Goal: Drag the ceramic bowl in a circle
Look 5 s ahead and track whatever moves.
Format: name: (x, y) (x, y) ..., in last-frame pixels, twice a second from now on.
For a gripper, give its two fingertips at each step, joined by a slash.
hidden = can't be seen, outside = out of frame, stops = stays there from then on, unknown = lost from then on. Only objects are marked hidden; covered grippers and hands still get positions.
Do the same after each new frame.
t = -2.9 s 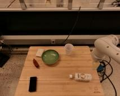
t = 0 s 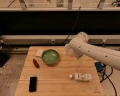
robot's right gripper: (80, 65)/(74, 53) (77, 64)/(70, 53) (74, 64)/(67, 54) (72, 65)/(63, 56) (69, 67)/(61, 59) (68, 68)/(60, 61) (67, 69)/(59, 62) (67, 70)/(58, 63) (67, 70)/(58, 63) stops

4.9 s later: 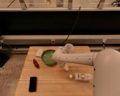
green ceramic bowl: (50, 57) (50, 57) (50, 57) (50, 57) (50, 57) (51, 57) (52, 58) (53, 58) (54, 58) (55, 59) (57, 59)
robot's right gripper: (67, 71)/(58, 64) (67, 71)/(58, 64) (69, 66)/(60, 59) (70, 62)/(61, 55) (67, 63)/(58, 56) (64, 64)/(55, 59) (61, 64)/(57, 62) (60, 64)/(59, 63) (63, 66)/(62, 66) (64, 66)/(63, 65) (66, 65)/(65, 65)

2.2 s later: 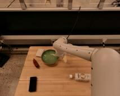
green ceramic bowl: (50, 57) (51, 57) (52, 58) (53, 58) (55, 58) (56, 59) (57, 59) (58, 59) (59, 60) (61, 60) (62, 60)
robot's right gripper: (65, 63)/(56, 57) (63, 64)/(56, 60) (60, 64)/(58, 62) (62, 65)/(61, 64) (63, 66)/(63, 66) (65, 66)/(64, 65) (66, 65)/(65, 65) (67, 66)/(67, 65) (68, 65)/(67, 65) (69, 65)/(68, 65) (70, 65)/(69, 65)

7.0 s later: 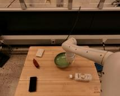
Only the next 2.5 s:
green ceramic bowl: (63, 60) (63, 64) (56, 67) (51, 64) (51, 59) (59, 58)
robot's right gripper: (71, 65)/(70, 65) (70, 69)/(70, 69) (64, 70)/(64, 70) (59, 66)/(58, 66) (60, 62)/(59, 62) (67, 61)/(67, 61)

